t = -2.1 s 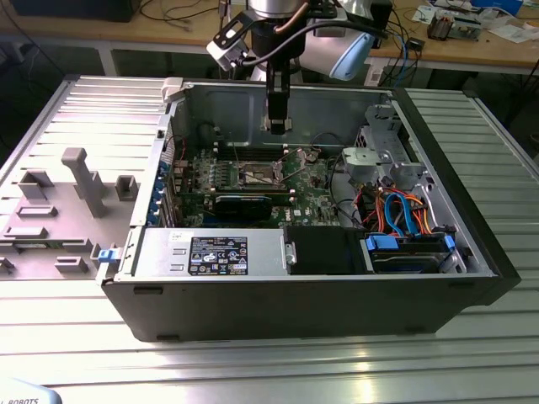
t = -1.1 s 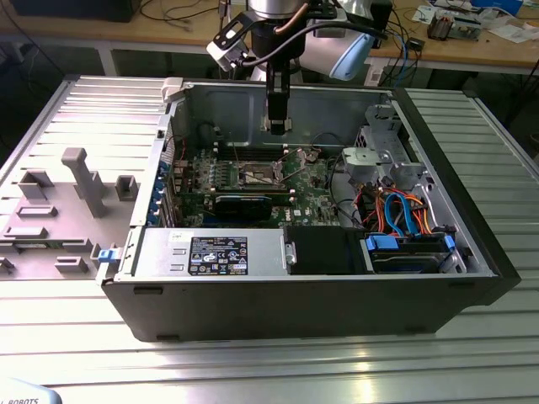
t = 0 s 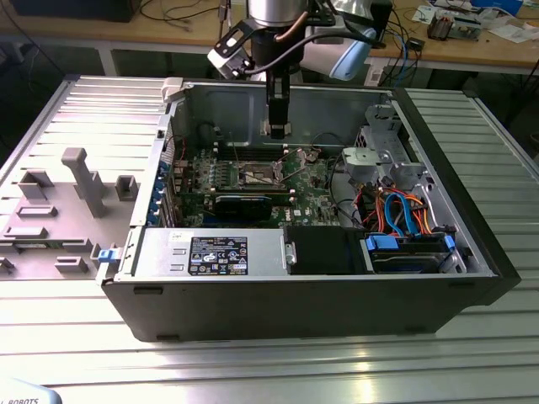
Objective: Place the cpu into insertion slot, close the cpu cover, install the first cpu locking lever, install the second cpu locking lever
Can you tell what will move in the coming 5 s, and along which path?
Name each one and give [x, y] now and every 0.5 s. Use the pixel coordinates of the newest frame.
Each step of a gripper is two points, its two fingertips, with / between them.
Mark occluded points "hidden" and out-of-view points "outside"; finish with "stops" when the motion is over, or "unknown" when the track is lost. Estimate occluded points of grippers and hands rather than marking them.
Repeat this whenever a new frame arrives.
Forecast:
silver CPU chip: [276, 129] [271, 132] [268, 134] [268, 134] [268, 135] [268, 136] [268, 137] [267, 139] stops
gripper: [277, 137]/[277, 121] [274, 142]/[273, 126] [269, 143]/[268, 127] [269, 142]/[268, 127] [269, 142]/[268, 127] [269, 142]/[268, 127] [269, 147]/[267, 131] [269, 147]/[267, 131] stops

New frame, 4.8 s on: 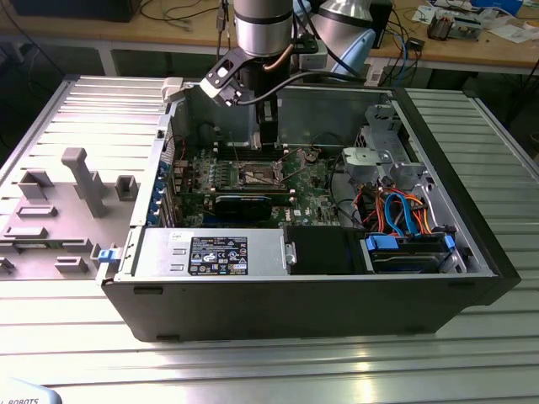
silver CPU chip: [265, 141] [265, 142] [265, 143] [265, 144] [265, 145] [264, 148] [263, 152] [262, 154] [262, 154] [262, 154] [260, 160]
gripper: [267, 151]/[266, 135] [268, 152]/[266, 135] [267, 152]/[266, 136] [267, 153]/[266, 137] [267, 153]/[266, 137] [267, 158]/[265, 142] [264, 162]/[262, 145] [264, 163]/[262, 146] [264, 163]/[262, 146] [264, 163]/[262, 147] [261, 171]/[260, 155]

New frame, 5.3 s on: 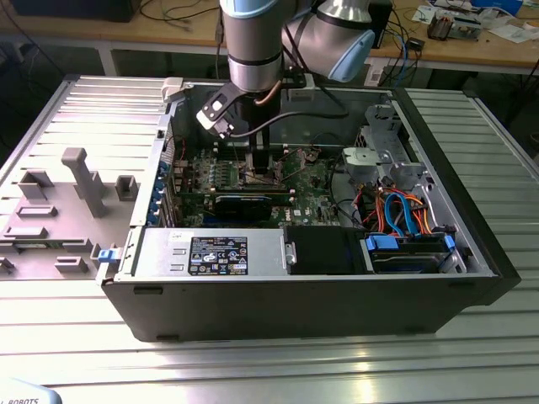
gripper: [261, 173]/[260, 156] [261, 175]/[260, 159] [261, 176]/[260, 159] [261, 176]/[260, 159] [261, 177]/[260, 160] [260, 178]/[259, 161] [260, 178]/[259, 162] [260, 180]/[259, 164] stops

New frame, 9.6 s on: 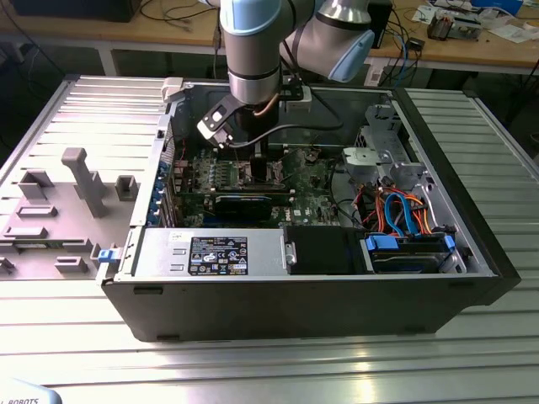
gripper: [260, 181]/[259, 160] [260, 179]/[259, 162] [259, 175]/[259, 166] [259, 171]/[259, 170] stops

